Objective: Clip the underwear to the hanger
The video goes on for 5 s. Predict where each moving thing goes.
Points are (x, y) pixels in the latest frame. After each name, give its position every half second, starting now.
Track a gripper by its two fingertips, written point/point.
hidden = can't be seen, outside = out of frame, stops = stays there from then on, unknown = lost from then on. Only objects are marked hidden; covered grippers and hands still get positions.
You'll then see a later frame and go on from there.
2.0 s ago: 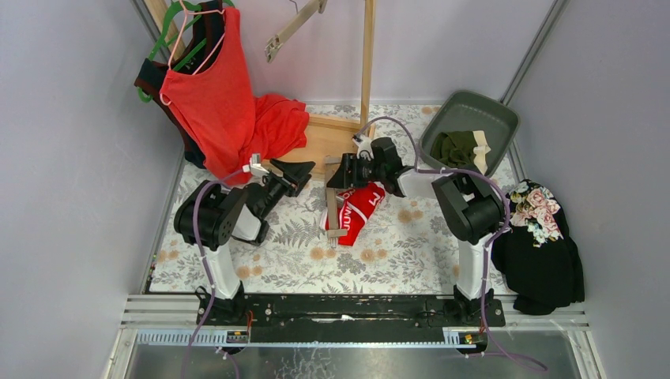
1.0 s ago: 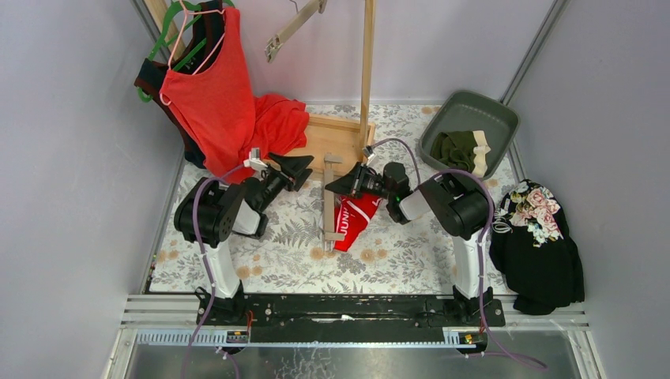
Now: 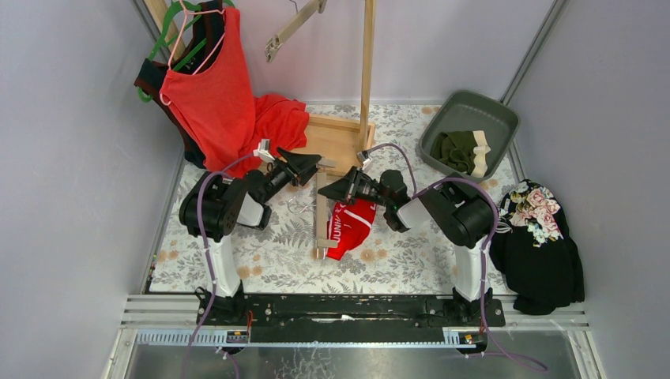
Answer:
wooden clip hanger: (322, 206) (322, 207) (321, 207) (320, 206) (317, 215) (313, 229) (313, 229) (314, 228) (314, 224) (325, 219) (326, 227)
red underwear with white lettering: (351, 225) (350, 226) (349, 226) (348, 226) (346, 227) (343, 232) (343, 232) (343, 233) (344, 233) (350, 235) (352, 239)
robot's left gripper: (318, 162)/(318, 153) (319, 162)/(319, 155) (321, 158)/(321, 156) (321, 156)/(321, 155) (324, 163)/(324, 162) (323, 177)/(323, 177) (323, 178)/(323, 178) (324, 178)/(324, 178) (324, 175)/(324, 175) (335, 165)/(335, 165) (342, 181)/(342, 181)
robot's right gripper: (319, 191)/(319, 192) (319, 194)/(319, 194) (318, 192)/(318, 192) (318, 190)/(318, 191) (323, 187)/(327, 190) (347, 190)/(359, 189) (348, 198)/(361, 195) (345, 202)/(357, 199) (355, 205)/(355, 205) (375, 210)/(375, 210) (364, 211)/(379, 205)

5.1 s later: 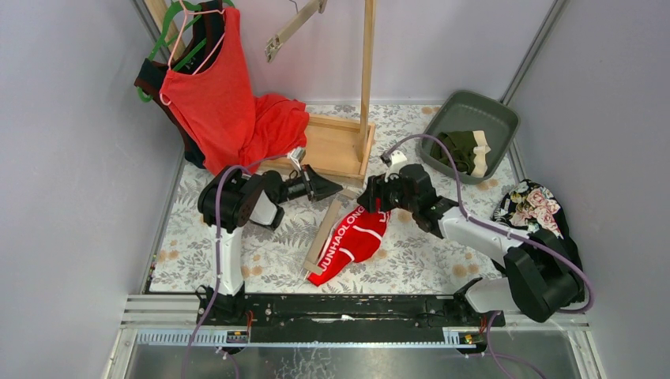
wooden clip hanger: (326, 230) (325, 233) (325, 231) (330, 211) (332, 201) (331, 209) (331, 213) (331, 213) (332, 214) (335, 212) (344, 206)
red underwear with white lettering: (352, 240) (350, 241) (350, 241) (355, 226) (360, 215) (359, 217) (358, 218) (356, 217) (355, 215) (358, 213) (366, 206)
robot's left gripper: (341, 185)/(342, 185) (340, 188)/(340, 188) (339, 187)/(339, 187) (343, 157)/(343, 157) (344, 150)/(344, 149) (342, 161)/(342, 161) (342, 164)/(342, 163) (342, 164)/(342, 164) (344, 165)/(344, 165) (345, 166)/(345, 165) (346, 172)/(346, 168)
robot's right gripper: (358, 200)/(373, 195) (357, 207)/(371, 202) (358, 208)/(358, 208) (370, 181)/(370, 181) (379, 175)/(379, 175) (374, 175)/(374, 175) (368, 174)/(368, 174) (364, 171)/(364, 171) (360, 166)/(360, 166) (359, 166)/(359, 166) (365, 162)/(365, 162)

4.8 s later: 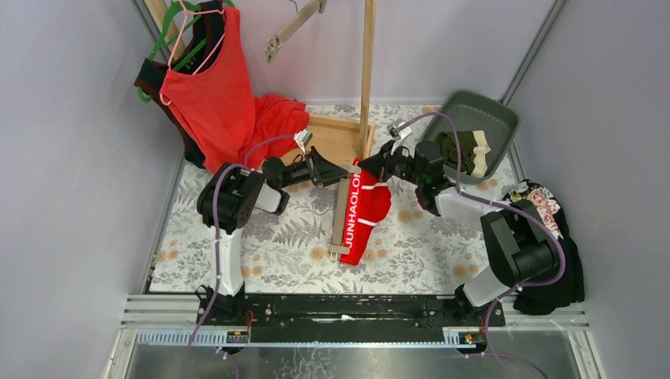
wooden clip hanger: (341, 209) (351, 198) (347, 204) (344, 209) stops
robot's left gripper: (346, 172)/(346, 168) (346, 172)/(346, 168) (349, 172)/(349, 168) (355, 173)/(355, 168) (356, 165)/(355, 161) (356, 166)/(356, 164) (355, 168)/(355, 168) (350, 166)/(350, 166) (347, 166)/(347, 165) (348, 164)/(348, 163) (350, 159)/(350, 159)
robot's right gripper: (360, 162)/(360, 162) (375, 156)/(375, 156) (371, 162)/(371, 162) (369, 165)/(369, 165) (369, 168)/(369, 168) (369, 169)/(369, 169) (369, 170)/(369, 170) (372, 172)/(372, 172) (373, 178)/(373, 178) stops

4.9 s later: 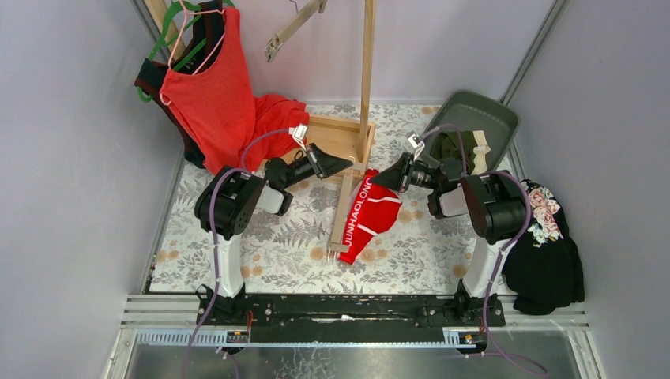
wooden clip hanger: (343, 211) (345, 213) (346, 214) (344, 215) (344, 217) (347, 217) (353, 217) (358, 216) stops
red underwear with white lettering: (370, 215) (370, 215) (369, 216) (368, 217) (368, 218) (370, 218) (375, 216) (380, 214) (383, 214) stops
robot's left gripper: (350, 159)/(350, 159) (355, 161)/(355, 161) (355, 167)/(355, 167) (355, 170)/(355, 170) (355, 171)/(355, 171) (355, 173)/(355, 173) (356, 177)/(356, 177) (353, 177)/(353, 176) (344, 177)/(345, 174) (333, 164)/(336, 162) (329, 168)/(334, 163)
robot's right gripper: (370, 179)/(370, 179) (370, 177)/(370, 177) (369, 175)/(369, 175) (369, 174)/(369, 174) (371, 173)/(371, 173) (371, 172)/(371, 172) (372, 170)/(372, 170) (374, 169)/(374, 169) (381, 157)/(385, 156) (370, 174)/(378, 172) (357, 202)/(369, 201)

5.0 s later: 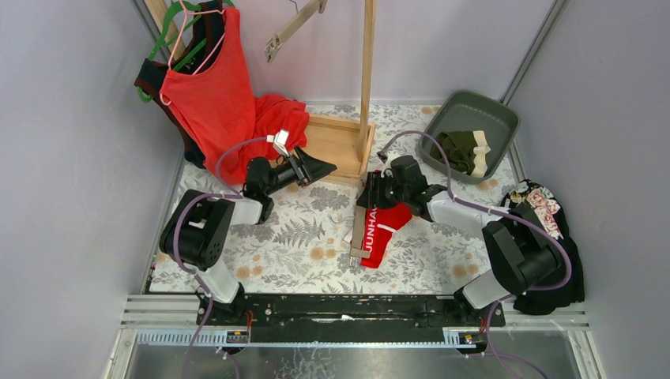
wooden clip hanger: (362, 216) (362, 215) (362, 215) (383, 175) (388, 157) (388, 151) (388, 150) (387, 148) (374, 136) (365, 143) (357, 165)
red underwear with white lettering: (385, 215) (383, 215) (381, 215) (395, 181) (402, 166) (401, 161) (400, 159) (399, 157) (383, 146) (370, 159) (358, 185)
robot's left gripper: (329, 168)/(334, 163) (328, 170)/(334, 165) (321, 165)/(328, 161) (315, 159)/(323, 155) (345, 168)/(355, 167) (367, 169)/(379, 171) (380, 168)/(384, 169) (382, 169)/(383, 169) (368, 159)/(369, 159) (363, 150)/(364, 150) (352, 179)/(353, 179)
robot's right gripper: (357, 203)/(368, 202) (355, 211)/(367, 211) (352, 211)/(353, 211) (379, 159)/(380, 160) (379, 141)/(379, 142) (378, 139)/(378, 139) (377, 139)/(377, 140) (380, 134)/(377, 137) (382, 143)/(381, 147) (400, 143)/(421, 150) (408, 153)/(434, 160)

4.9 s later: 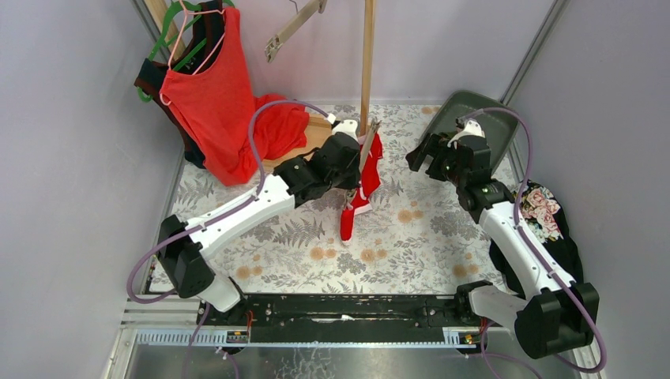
wooden clip hanger: (362, 162) (344, 174) (337, 174) (341, 187) (357, 205) (361, 205) (365, 199) stops
red underwear with white lettering: (362, 184) (345, 186) (334, 187) (339, 198) (354, 212) (358, 214) (361, 212) stops
robot's left gripper: (357, 176)/(358, 177) (338, 177)/(339, 177) (337, 181)/(339, 182) (331, 205)/(332, 205) (345, 216)/(346, 217) (349, 212)/(350, 213) (353, 205)/(354, 206) (356, 209)/(357, 210) stops
robot's right gripper: (408, 156)/(433, 163) (407, 154)/(433, 159) (409, 154)/(435, 159) (411, 152)/(438, 156) (418, 154)/(446, 156) (414, 166)/(440, 172) (411, 165)/(432, 181) (399, 163)/(415, 181) (399, 161)/(411, 175) (399, 167)/(406, 176) (400, 168)/(405, 174)

